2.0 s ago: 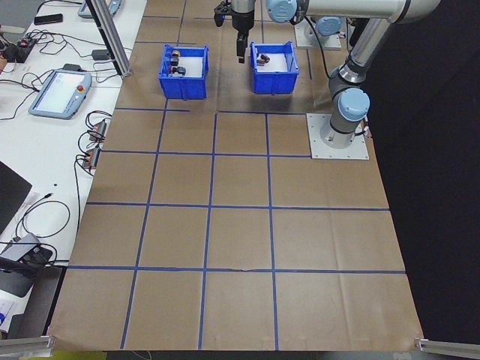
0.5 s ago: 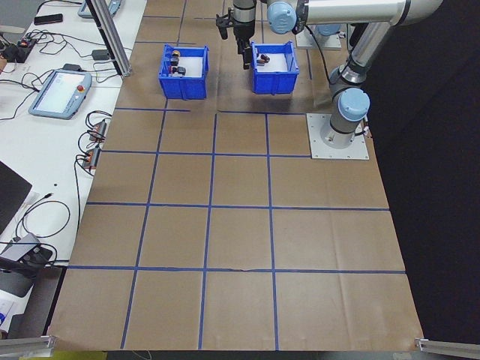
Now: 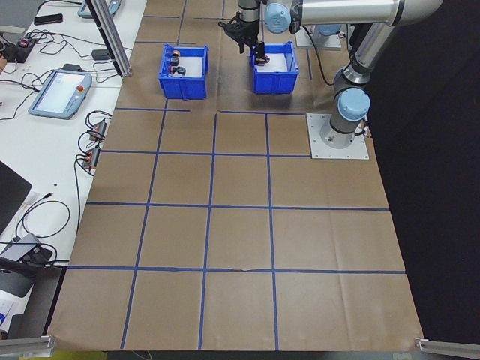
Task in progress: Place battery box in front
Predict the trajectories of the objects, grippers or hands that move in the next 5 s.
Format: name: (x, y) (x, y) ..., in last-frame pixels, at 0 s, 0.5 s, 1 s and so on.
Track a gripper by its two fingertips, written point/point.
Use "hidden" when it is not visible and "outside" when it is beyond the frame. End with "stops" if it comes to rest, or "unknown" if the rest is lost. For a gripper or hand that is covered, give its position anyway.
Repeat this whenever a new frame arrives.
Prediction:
blue bin with dark cylindrical batteries: (275, 68) (275, 68) (275, 68) (275, 68) (275, 68) (275, 68) (275, 68) (275, 67) (267, 67) (246, 68) (226, 69)
blue bin with push buttons: (184, 72) (184, 72) (184, 72) (184, 72) (184, 72) (184, 72) (181, 67) (177, 58) (180, 44) (193, 23) (205, 6)
left gripper: outside outside (200, 31)/(221, 34) (199, 44)/(220, 46) (198, 57)/(218, 59) (195, 62)/(211, 63) (194, 58)/(205, 58) (193, 46)/(200, 47) (192, 39)/(197, 40) outside outside
right gripper: (259, 62)/(241, 52) (275, 58)/(256, 52) (292, 55)/(271, 52) (300, 55)/(279, 54) (305, 57)/(285, 56) (302, 60)/(286, 59) (299, 60)/(288, 60) (296, 59)/(289, 58) (287, 58)/(282, 58) (268, 60)/(263, 59) (249, 61)/(244, 60)

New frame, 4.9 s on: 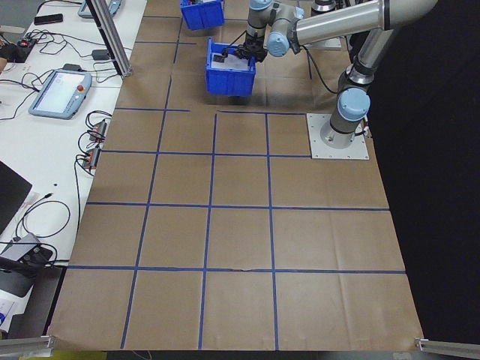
blue bin with dark cylindrical batteries: (230, 69) (214, 68) (199, 66) (183, 65) stops
blue bin with push buttons: (203, 7) (214, 5) (225, 3) (236, 1) (240, 17) (247, 32) (255, 47) (256, 57) (256, 61) stops
right gripper: (253, 61)/(248, 61) (237, 59)/(232, 58) (221, 57)/(216, 56) (206, 55)/(200, 54) (213, 51)/(197, 49) (220, 48)/(204, 41) (227, 44)/(217, 31) (230, 44)/(227, 33) (230, 48)/(230, 37) (230, 51)/(230, 41) (229, 53)/(230, 43)

